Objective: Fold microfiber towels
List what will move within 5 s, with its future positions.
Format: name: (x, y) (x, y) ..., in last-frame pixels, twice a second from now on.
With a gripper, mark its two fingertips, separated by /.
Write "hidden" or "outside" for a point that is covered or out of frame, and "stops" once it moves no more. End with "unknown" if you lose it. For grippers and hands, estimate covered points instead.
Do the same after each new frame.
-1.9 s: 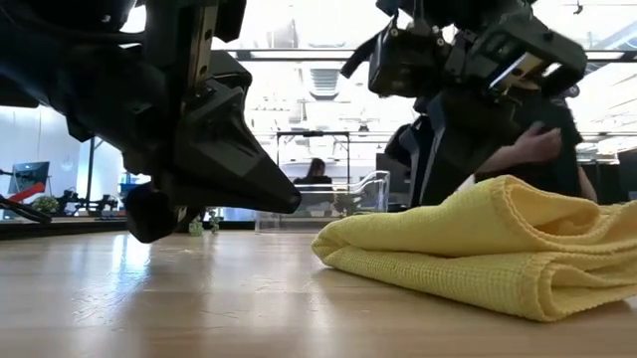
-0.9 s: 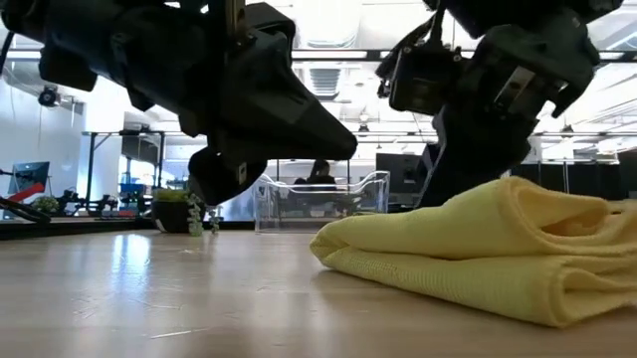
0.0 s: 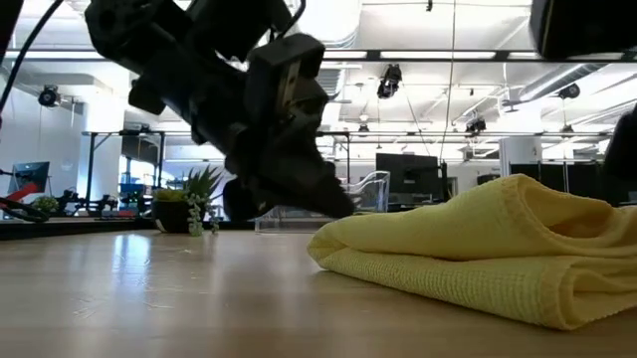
yellow microfiber towel: (498, 252) (463, 242) (436, 232) (436, 234) (418, 238) (415, 243) (416, 245) (416, 242) (410, 239) stops
robot's left gripper: (347, 214)/(347, 214) (312, 255)/(312, 255) (273, 222)/(273, 222) (337, 201)/(337, 201) (337, 256)/(337, 256) (313, 204)/(313, 204) (389, 131)/(389, 131) (461, 242)/(461, 242) (437, 263)/(437, 263) stops
robot's right gripper: outside (597, 279)/(591, 286) (513, 214)/(515, 218) (581, 227)/(589, 240) (510, 257)/(519, 264) (575, 181)/(578, 192) (579, 116)/(589, 136) (542, 75)/(555, 99) (449, 126)/(499, 198) (401, 161)/(462, 244) (418, 222)/(479, 289)

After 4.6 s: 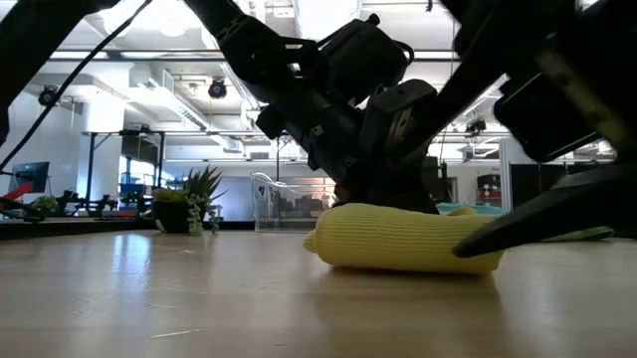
yellow microfiber towel: (408, 239) (408, 238) (408, 238) (404, 235) (402, 214) (415, 161) (371, 87) (347, 119) (294, 147) (290, 156) (287, 164)
robot's left gripper: (436, 266)/(436, 266) (436, 266)/(436, 266) (436, 266)/(436, 266) (435, 265)/(435, 265) (425, 227)/(425, 227) (391, 119)/(391, 119) (297, 75)/(297, 75) (232, 100)/(232, 100) (231, 97)/(231, 97) stops
robot's right gripper: (396, 173)/(454, 250) (418, 230)/(477, 293) (418, 248)/(466, 294) (437, 251)/(454, 267) (446, 219)/(447, 219) (424, 75)/(425, 75) (381, 25)/(381, 25) (355, 75)/(355, 76) (296, 113)/(296, 114) (277, 125)/(277, 125) (286, 127)/(286, 127)

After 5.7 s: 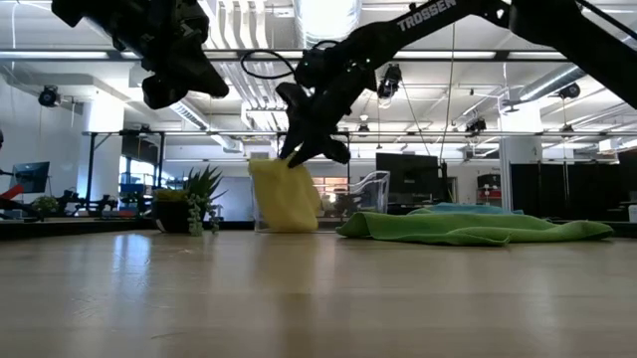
yellow microfiber towel: (286, 195) (287, 192) (287, 192) (287, 194) (288, 182) (287, 147) (279, 163) (278, 173) (282, 173) (286, 187) (289, 202)
robot's right gripper: (281, 156)/(288, 163) (293, 130)/(298, 138) (283, 133)/(288, 140) (282, 158)/(289, 161) (290, 156)/(290, 156) (293, 115)/(293, 115) (281, 107)/(281, 107) (296, 152)/(296, 153) (299, 174)/(299, 174) (298, 190)/(298, 190) (300, 201)/(300, 201)

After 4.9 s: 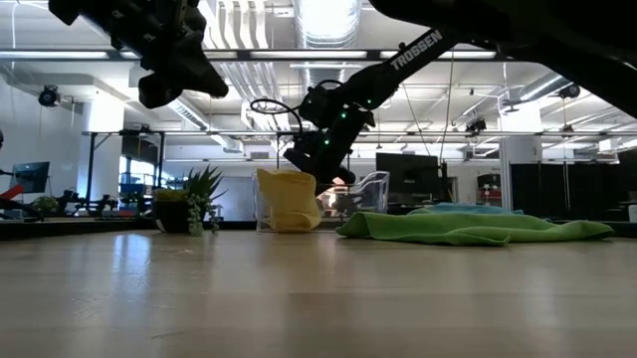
yellow microfiber towel: (289, 201) (289, 205) (293, 209) (298, 211) (300, 212) (298, 212) (294, 213) (291, 214) stops
robot's left gripper: (226, 94)/(226, 94) (226, 94)/(226, 94) (225, 95)/(225, 95) (223, 98)/(223, 98) (220, 106)/(220, 106) (219, 107)/(219, 107) (219, 106)/(219, 106) (219, 106)/(219, 106) (219, 108)/(219, 108) (218, 111)/(218, 111) (217, 114)/(217, 114)
robot's right gripper: (300, 202)/(300, 202) (301, 200)/(301, 200) (298, 187)/(304, 190) (312, 172)/(318, 177) (334, 204)/(334, 204) (327, 219)/(327, 219) (317, 203)/(317, 203) (331, 219)/(331, 219) (315, 214)/(315, 214) (308, 192)/(308, 192) (313, 193)/(313, 193)

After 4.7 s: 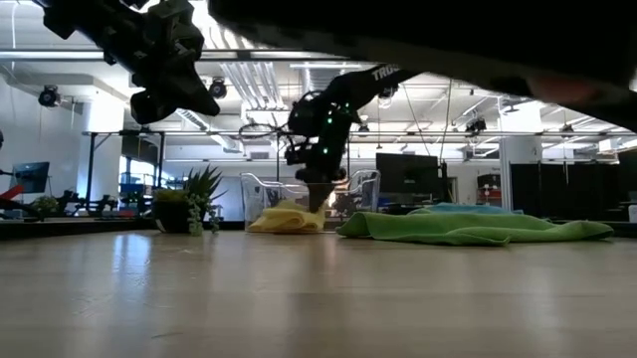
green microfiber towel: (472, 228) (472, 228) (472, 228) (472, 228) (472, 228) (473, 229) (470, 207) (464, 187) (458, 179) (458, 173) (458, 167)
robot's left gripper: (217, 114)/(217, 114) (216, 113)/(216, 113) (206, 56)/(206, 56) (219, 72)/(219, 72) (245, 63)/(245, 63) (243, 63)/(243, 63) (252, 59)/(252, 59) (336, 116)/(336, 110) (378, 167)/(386, 165) (328, 213)/(333, 220) (309, 235)/(310, 237)
robot's right gripper: (312, 211)/(312, 211) (312, 179)/(312, 179) (352, 62)/(352, 62) (465, 89)/(465, 89) (516, 219)/(510, 221) (510, 267)/(505, 265) (464, 120)/(464, 121) (463, 99)/(463, 99) (451, 79)/(451, 79) (460, 57)/(460, 57) (465, 58)/(465, 58)

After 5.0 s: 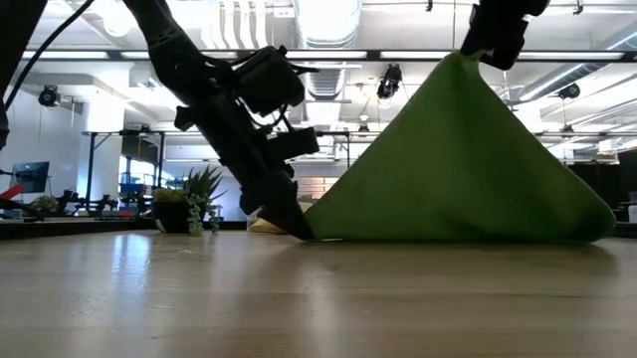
green microfiber towel: (458, 167) (420, 156) (394, 134) (387, 115) (380, 104) (377, 105) (428, 174) (428, 188) (422, 204) (411, 217) (411, 234)
robot's left gripper: (309, 235)/(310, 237) (286, 129)/(286, 129) (287, 45)/(287, 45) (274, 34)/(274, 34) outside (263, 8)/(263, 8) (196, 129)/(196, 129) (227, 113)/(227, 113) (257, 163)/(257, 163) (279, 173)/(279, 173) (277, 193)/(280, 195)
robot's right gripper: (465, 58)/(465, 58) (479, 88)/(479, 88) (453, 14)/(453, 14) (487, 8)/(487, 8) outside outside outside outside (539, 134)/(539, 134) (501, 172)/(501, 172) (493, 189)/(497, 189)

